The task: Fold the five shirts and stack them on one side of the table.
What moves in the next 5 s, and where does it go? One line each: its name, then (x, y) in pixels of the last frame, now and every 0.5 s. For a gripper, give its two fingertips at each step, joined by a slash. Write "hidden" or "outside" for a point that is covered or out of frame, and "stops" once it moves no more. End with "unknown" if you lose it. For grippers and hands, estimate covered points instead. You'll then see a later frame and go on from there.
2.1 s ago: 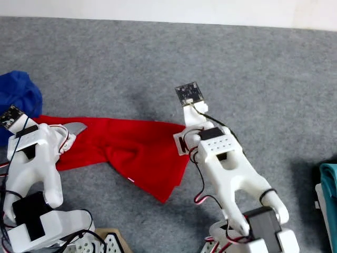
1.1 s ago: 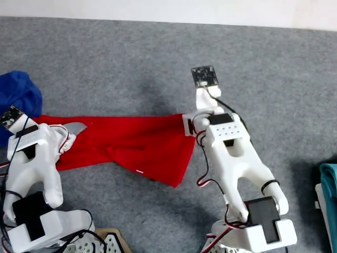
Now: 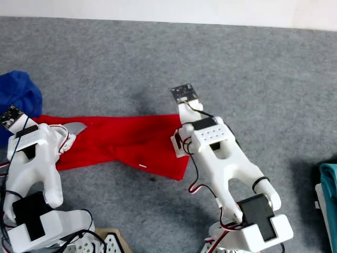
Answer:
red shirt: (119, 144) (119, 143) (120, 143) (127, 143) (138, 142) (137, 142) (134, 141) (130, 141) (127, 141) (122, 144) (122, 144)
left gripper: (87, 126)/(46, 134) (87, 126)/(46, 134) (91, 120)/(49, 128) (79, 112)/(41, 125) (55, 107)/(24, 128) (51, 108)/(21, 129) (52, 110)/(21, 131) (53, 111)/(22, 132) (54, 112)/(23, 133) (58, 111)/(27, 132) (78, 108)/(45, 128)
right gripper: (183, 138)/(196, 133) (182, 142)/(191, 138) (185, 140)/(191, 139) (197, 140)/(202, 138) (214, 138)/(220, 138) (187, 133)/(192, 132) (149, 128)/(154, 125) (113, 127)/(118, 123) (98, 139)/(104, 134) (121, 128)/(134, 117) (138, 132)/(152, 122)

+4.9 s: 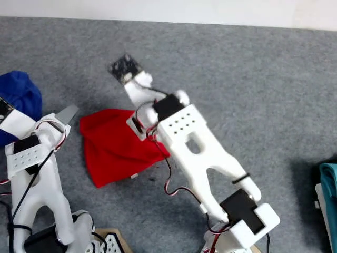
red shirt: (122, 144) (122, 144) (122, 144) (122, 145) (122, 146) (122, 146) (124, 146) (144, 139) (175, 128) (206, 116) (244, 125)
left gripper: (78, 106)/(44, 126) (77, 108)/(47, 129) (76, 108)/(48, 130) (74, 109)/(48, 131) (74, 109)/(48, 131) (77, 110)/(50, 131) (79, 110)/(52, 132) stops
right gripper: (138, 129)/(152, 119) (135, 137)/(145, 130) (129, 148)/(135, 142) (116, 171)/(120, 167) (116, 175)/(121, 169) (137, 150)/(147, 141) (153, 141)/(161, 135) (174, 133)/(180, 131) (202, 124)/(208, 123) (230, 115)/(236, 115) outside

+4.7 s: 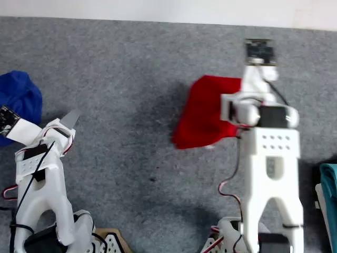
red shirt: (219, 111) (261, 134) (303, 156) (336, 174) (335, 179) (334, 182) stops

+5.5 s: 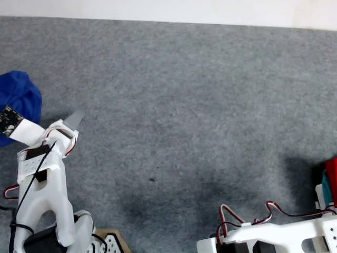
red shirt: (333, 183) (333, 184) (331, 191) (331, 196) stops
blue shirt: (17, 106) (17, 106) (17, 106) (17, 106) (17, 106) (17, 106) (17, 106) (17, 106) (20, 108) (32, 108) (63, 116)
left gripper: (83, 112)/(56, 134) (83, 112)/(56, 134) (83, 112)/(56, 134) (84, 113)/(55, 133) (64, 105)/(33, 126) (25, 96)/(2, 119) (11, 105)/(0, 122) (6, 115)/(0, 121) (21, 111)/(17, 113) (79, 94)/(74, 95) (140, 97)/(132, 95)
right gripper: outside outside outside outside (295, 155)/(303, 159) (253, 124)/(260, 125) (224, 119)/(231, 119) (221, 120)/(228, 120) (216, 126)/(223, 125) (204, 139)/(210, 137) (203, 140)/(210, 138)

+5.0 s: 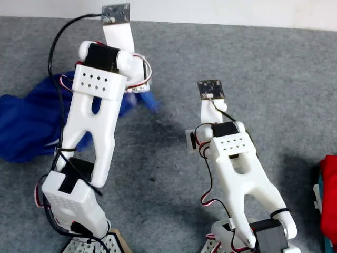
blue shirt: (63, 116) (83, 114) stops
left gripper: (140, 97)/(132, 95) (143, 68)/(87, 87) (102, 103)/(68, 110) (78, 116)/(61, 117) (90, 119)/(69, 122) (78, 123)/(72, 123) (79, 114)/(66, 117) (84, 107)/(65, 115) (91, 100)/(67, 116) (85, 111)/(72, 119) (80, 119)/(76, 120)

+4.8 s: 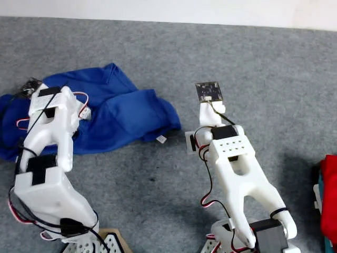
blue shirt: (83, 114) (82, 114) (82, 114) (76, 128) (74, 130) (73, 130) (74, 131) (75, 133) (76, 137) (83, 128) (85, 129)
left gripper: (80, 120)/(75, 121) (75, 119)/(71, 120) (48, 123)/(44, 125) (2, 155)/(0, 158) outside outside outside outside (3, 155)/(0, 157) outside (2, 146)/(0, 148)
right gripper: (203, 142)/(209, 140) (202, 142)/(209, 140) (201, 142)/(207, 140) (173, 126)/(189, 121) (148, 139)/(172, 136) (140, 155)/(157, 149) (144, 151)/(152, 146) (154, 149)/(158, 146) (165, 148)/(168, 144) (185, 131)/(188, 127) (189, 128)/(191, 124)

